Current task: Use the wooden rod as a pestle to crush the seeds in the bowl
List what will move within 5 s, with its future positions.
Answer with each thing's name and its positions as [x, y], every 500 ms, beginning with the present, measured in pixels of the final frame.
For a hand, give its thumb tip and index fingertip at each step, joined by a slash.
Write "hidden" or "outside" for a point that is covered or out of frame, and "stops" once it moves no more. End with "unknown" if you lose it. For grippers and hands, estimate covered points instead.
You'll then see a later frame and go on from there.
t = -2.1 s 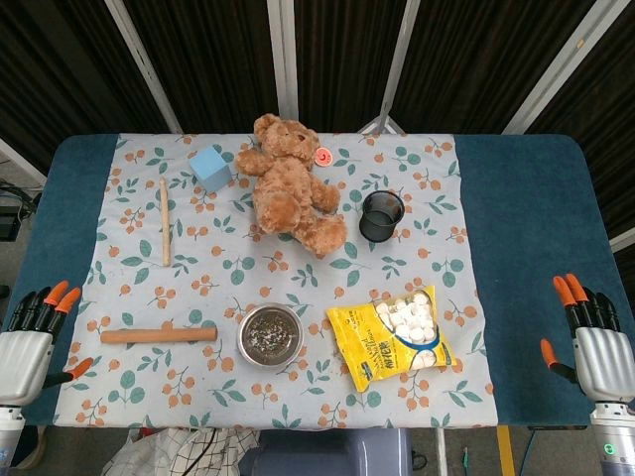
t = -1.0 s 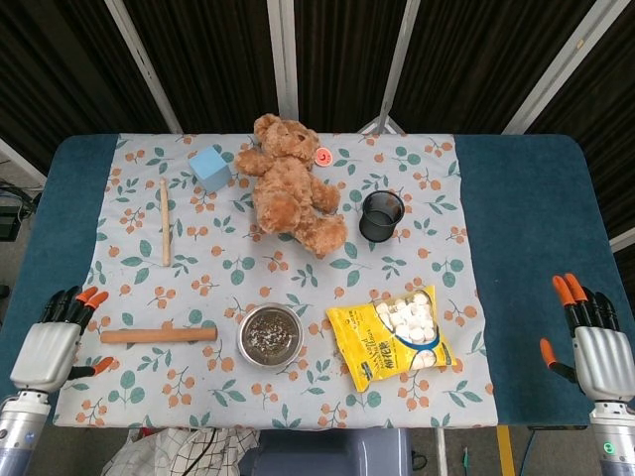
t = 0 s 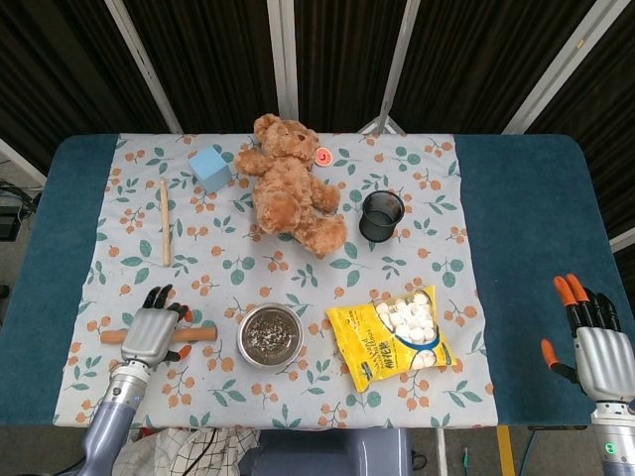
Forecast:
thick wooden rod: [159, 335] [159, 335] [158, 336] [157, 345] [162, 357] [168, 344] [160, 318] [174, 290] [231, 286] [261, 290] [272, 300]
left robot hand: [189, 347]/[188, 310] [192, 351]/[198, 319] [204, 343]/[203, 320] [206, 344]/[203, 323] [208, 341]/[204, 323] [207, 328]/[201, 311] [192, 297]/[182, 279] [199, 272]/[190, 255] [249, 277]/[241, 256] [275, 291]/[269, 269] [284, 303]/[278, 281]

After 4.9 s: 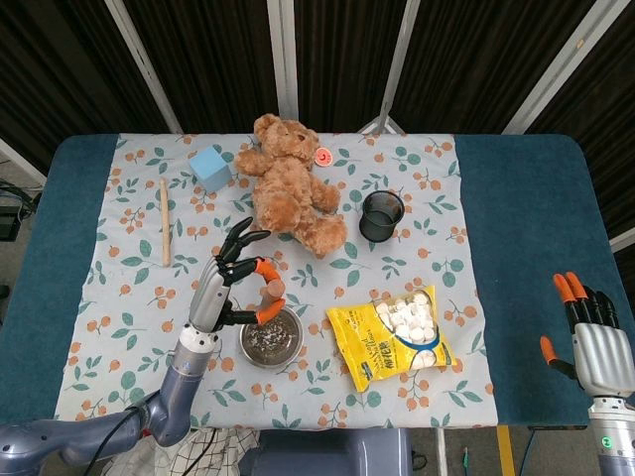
thick wooden rod: [271, 298] [278, 306] [277, 317] [277, 318] [276, 315] [274, 322] stops
left robot hand: [283, 301]/[277, 280] [290, 308]/[285, 287] [291, 316]/[287, 295] [290, 317]/[287, 296] [290, 315]/[287, 294] [292, 325]/[288, 304] stops

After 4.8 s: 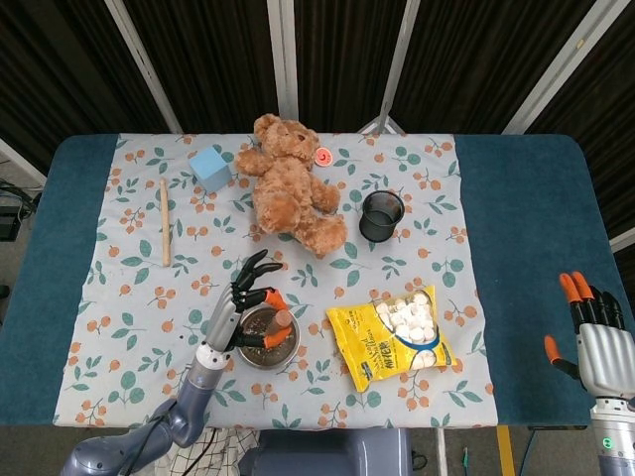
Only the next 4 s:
thick wooden rod: [276, 326] [274, 320] [261, 298] [203, 269] [163, 279] [147, 297] [153, 292] [159, 287] [160, 281]
left robot hand: [290, 329]/[285, 308] [288, 322]/[284, 301] [275, 306]/[271, 285] [236, 276]/[232, 255] [202, 282]/[199, 263] [188, 299]/[188, 281] [190, 307]/[197, 282] [187, 314]/[198, 279] [164, 321]/[169, 264]

